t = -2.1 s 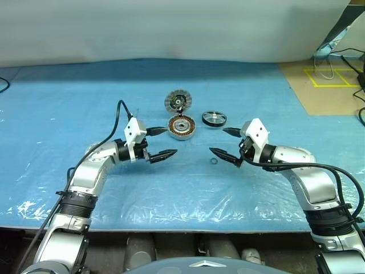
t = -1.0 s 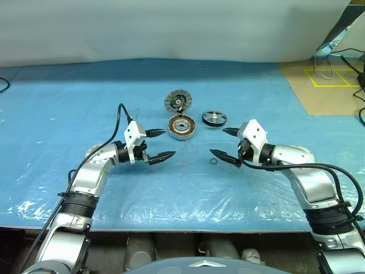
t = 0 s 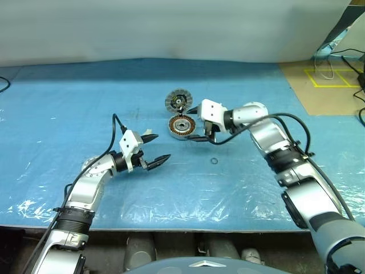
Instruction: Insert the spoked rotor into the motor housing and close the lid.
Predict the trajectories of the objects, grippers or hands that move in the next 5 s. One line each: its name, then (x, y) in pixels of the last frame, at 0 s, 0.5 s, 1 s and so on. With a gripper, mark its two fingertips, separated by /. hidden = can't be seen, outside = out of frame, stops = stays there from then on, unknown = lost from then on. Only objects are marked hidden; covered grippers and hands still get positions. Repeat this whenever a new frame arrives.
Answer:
round motor housing with copper coils: (181, 127) (181, 127) (181, 127) (181, 127) (181, 127) (181, 127) (177, 133) (178, 139) (179, 145) (179, 148) (179, 148)
round grey motor lid: (178, 101) (178, 101) (178, 101) (178, 101) (178, 101) (178, 101) (167, 109) (167, 114) (167, 120) (168, 123) (168, 123)
left gripper: (159, 135)/(171, 155) (159, 137)/(172, 156) (160, 138)/(173, 157) (161, 139)/(174, 158) (160, 140)/(173, 160) (162, 138)/(176, 157) (163, 136)/(177, 155) (166, 135)/(179, 155) (169, 133)/(180, 155) (172, 139)/(182, 161) (178, 144)/(186, 168)
right gripper: (186, 112)/(186, 138) (182, 112)/(182, 138) (181, 114)/(180, 139) (179, 116)/(179, 140) (179, 119)/(178, 144) (180, 121)/(180, 146) (176, 130)/(177, 144) (178, 135)/(178, 147) (179, 139)/(178, 149) (190, 133)/(188, 144) (219, 145)/(212, 154)

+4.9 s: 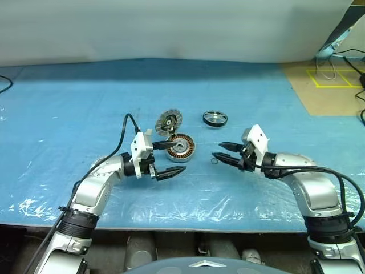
small metal ring washer: (214, 161) (214, 161) (214, 161) (215, 163) (202, 142) (183, 145) (178, 144) stops
left gripper: (178, 143)/(186, 167) (179, 145)/(185, 171) (177, 148)/(183, 174) (177, 149)/(182, 175) (169, 143)/(178, 167) (160, 144)/(171, 166) (158, 148)/(170, 170) stops
right gripper: (218, 144)/(212, 154) (220, 149)/(213, 159) (217, 155)/(210, 165) (215, 159)/(212, 166) (201, 140)/(198, 145) (181, 143)/(181, 148) (177, 141)/(176, 146) stops

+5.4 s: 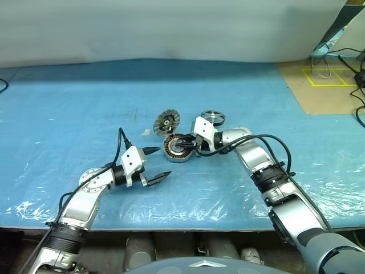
right gripper: (178, 138)/(175, 144) (177, 141)/(177, 147) (176, 138)/(174, 150) (176, 133)/(176, 139) (175, 140)/(175, 144) (174, 140)/(174, 143) (174, 140)/(173, 143) (176, 141)/(176, 144) (172, 127)/(171, 131) (170, 139)/(169, 142) (173, 140)/(173, 143)

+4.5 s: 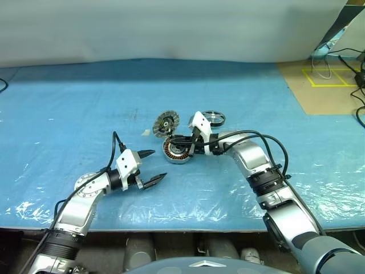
round motor housing with copper coils: (177, 150) (179, 150) (179, 151) (179, 152) stops
round grey motor lid: (165, 124) (167, 124) (167, 126) (166, 128) (166, 129) (166, 129) (167, 130) (168, 130) (167, 132) stops
small metal ring washer: (177, 147) (179, 147) (179, 149) (179, 150) stops
left gripper: (155, 151)/(167, 173) (157, 151)/(169, 172) (159, 149)/(170, 171) (160, 148)/(172, 170) (160, 149)/(172, 171) (159, 151)/(170, 174) (159, 152)/(170, 174) (160, 150)/(171, 172) stops
right gripper: (170, 139)/(169, 142) (173, 140)/(173, 143) (176, 142)/(176, 145) (180, 144)/(179, 147) (179, 145)/(179, 148) (177, 146)/(177, 149) (178, 147)/(178, 150) (179, 146)/(179, 149) (180, 144)/(180, 147) (179, 133)/(179, 136) (179, 149)/(179, 152)

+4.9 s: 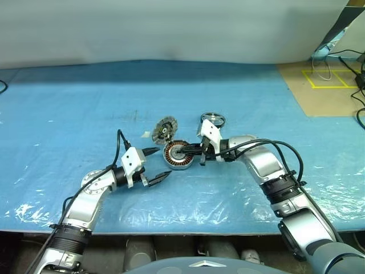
spoked rotor with black rim: (213, 120) (215, 121) (217, 122) (214, 119) (214, 119) (215, 119) (217, 120) (214, 124) (205, 135) (192, 143) (186, 146)
left gripper: (160, 149)/(172, 171) (160, 149)/(172, 171) (160, 149)/(172, 171) (166, 146)/(176, 170) (170, 147)/(181, 170) (169, 151)/(180, 173) (168, 154)/(179, 176) (166, 154)/(176, 178) (166, 152)/(175, 176) stops
right gripper: (179, 149)/(179, 152) (180, 150)/(180, 153) (181, 151)/(181, 154) (194, 123)/(195, 126) (208, 110)/(208, 113) (212, 117)/(211, 121) (214, 121)/(213, 125) (214, 122)/(211, 127) (207, 131)/(205, 139) (196, 138)/(194, 146) (189, 140)/(188, 149)

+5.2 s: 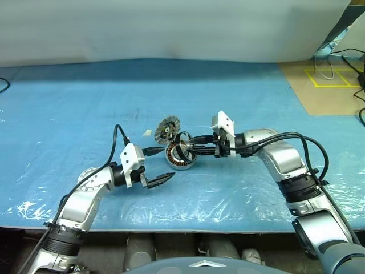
round grey motor lid: (168, 130) (168, 130) (168, 130) (168, 130) (169, 130) (169, 130) (172, 132) (180, 141) (185, 147) (185, 151) (185, 151)
left gripper: (165, 148)/(175, 172) (165, 150)/(175, 174) (162, 150)/(173, 173) (158, 148)/(170, 170) (134, 119)/(152, 131) (135, 100)/(150, 104) (167, 113)/(170, 115) (183, 132)/(185, 135) (190, 142)/(192, 146) (183, 140)/(184, 145) (160, 156)/(163, 162)
right gripper: (188, 140)/(187, 150) (189, 140)/(188, 154) (183, 142)/(182, 150) (176, 146)/(176, 148) (177, 149)/(177, 152) (190, 136)/(190, 138) (201, 139)/(201, 141) (207, 139)/(207, 141) (209, 135)/(209, 137) (198, 131)/(197, 136) (187, 140)/(184, 155)

